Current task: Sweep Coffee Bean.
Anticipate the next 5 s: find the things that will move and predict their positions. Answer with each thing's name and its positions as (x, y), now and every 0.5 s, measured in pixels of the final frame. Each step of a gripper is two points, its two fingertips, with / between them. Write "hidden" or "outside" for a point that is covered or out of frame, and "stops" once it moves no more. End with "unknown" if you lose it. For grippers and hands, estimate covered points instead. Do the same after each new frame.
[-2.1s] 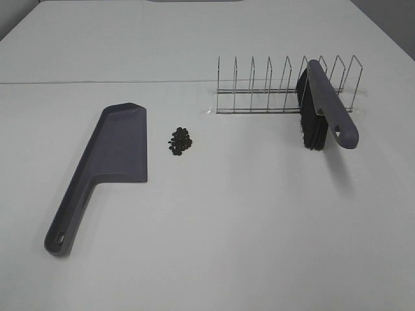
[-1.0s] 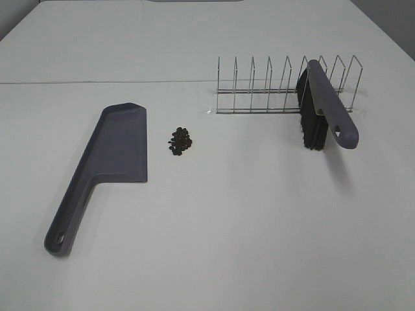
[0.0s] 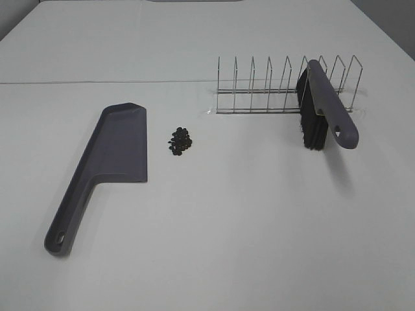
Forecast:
left gripper: outside outside outside outside outside outside (0, 143)/(28, 146) (15, 181)/(53, 183) (32, 196)/(71, 198) (48, 202)/(85, 204) (60, 199)/(91, 201)

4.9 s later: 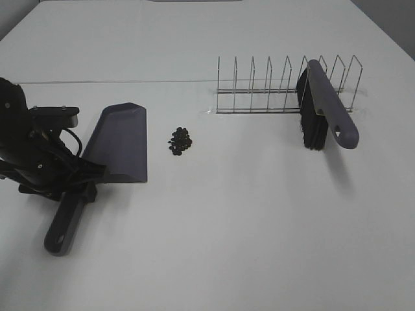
grey-purple dustpan: (104, 167) (103, 168) (99, 159) (95, 139) (95, 139) (95, 139) (95, 139) (95, 140) (95, 140) (95, 140) (97, 144)
grey-purple brush with black bristles: (323, 106) (323, 106) (323, 106) (323, 106) (323, 106) (323, 106) (323, 106) (323, 106) (321, 106) (335, 90) (345, 54)
left gripper: (57, 200)/(92, 201) (68, 195)/(88, 198) (65, 186)/(84, 188) (59, 166)/(79, 168) (58, 166)/(79, 168) (58, 166)/(79, 168) (58, 166)/(79, 168) (58, 166)/(79, 168) (58, 166)/(79, 168) (58, 166)/(79, 168) (60, 169)/(81, 172)
right gripper: outside outside outside outside outside outside (322, 72)/(355, 71) (305, 85)/(333, 85) (310, 102)/(332, 102) (317, 89)/(339, 88) (326, 51)/(350, 48)

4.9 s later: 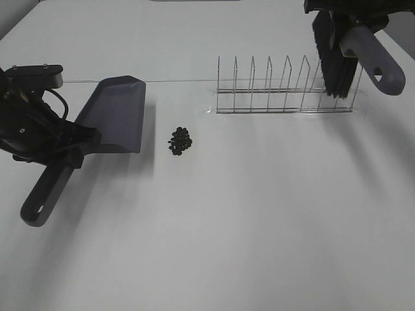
grey-purple dustpan: (95, 140) (103, 155) (113, 165) (117, 169) (117, 169) (117, 169) (117, 169) (117, 169) (118, 163) (118, 155) (119, 146)
grey-purple brush with black bristles: (351, 51) (331, 63) (298, 117) (258, 149) (211, 154) (179, 127) (185, 82) (268, 46) (315, 59) (333, 91) (352, 124)
pile of coffee beans: (180, 141) (180, 141) (180, 141) (180, 141) (179, 141) (138, 148) (124, 150) (124, 150) (125, 145) (126, 137) (126, 128)
left gripper: (58, 166)/(79, 168) (66, 179)/(86, 181) (77, 189)/(96, 192) (82, 193)/(101, 197) (82, 193)/(101, 197) (82, 193)/(101, 197) (82, 193)/(101, 197) (82, 193)/(101, 197) (82, 188)/(101, 192) (82, 181)/(102, 184) (81, 173)/(102, 176)
right gripper: (332, 48)/(356, 45) (308, 61)/(333, 57) (273, 117)/(295, 113) (236, 149)/(255, 143) (193, 154)/(212, 148) (161, 124)/(183, 118) (166, 76)/(190, 70) (240, 34)/(267, 28) (286, 47)/(312, 42) (308, 85)/(332, 80) (331, 123)/(353, 119)

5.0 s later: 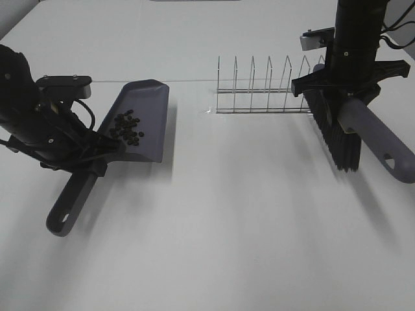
grey-purple dustpan: (119, 146) (120, 147) (120, 147) (120, 147) (121, 146) (121, 146) (121, 146) (121, 147) (121, 147) (125, 149) (142, 158)
grey-purple brush with black bristles: (352, 124) (347, 120) (350, 121) (350, 121) (351, 120) (339, 110) (336, 110) (329, 105) (322, 100) stops
pile of coffee beans: (126, 128) (128, 129) (128, 129) (128, 128) (128, 128) (128, 128) (129, 129) (129, 129) (129, 129) (133, 131) (148, 139)
left gripper: (81, 173)/(102, 176) (82, 174)/(103, 177) (82, 174)/(104, 177) (83, 173)/(104, 176) (83, 172)/(104, 176) (83, 172)/(104, 176) (83, 172)/(104, 176) (83, 172)/(104, 176) (83, 172)/(104, 176) (89, 175)/(110, 178) (107, 183)/(128, 186)
right gripper: (331, 123)/(353, 119) (327, 121)/(348, 116) (331, 123)/(352, 118) (331, 123)/(352, 119) (331, 121)/(353, 117) (323, 110)/(344, 107) (319, 110)/(341, 107) (313, 105)/(342, 103) (307, 99)/(342, 98) (309, 66)/(352, 63) (331, 83)/(382, 82)

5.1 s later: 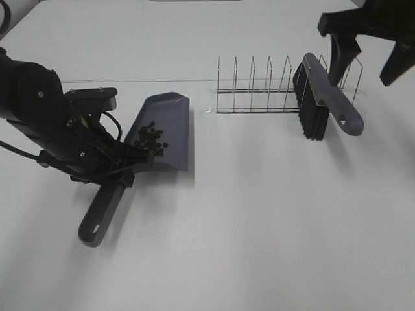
grey-purple dustpan: (144, 159) (143, 176) stops
pile of coffee beans: (150, 140) (148, 155) (148, 159) stops
left gripper: (110, 184)/(130, 187) (108, 198)/(130, 201) (77, 172)/(122, 174) (0, 149)/(34, 152) outside outside outside outside outside outside outside
right gripper: (334, 85)/(386, 85) (376, 131)/(414, 131) (407, 133)/(414, 133) outside outside outside outside outside outside outside outside

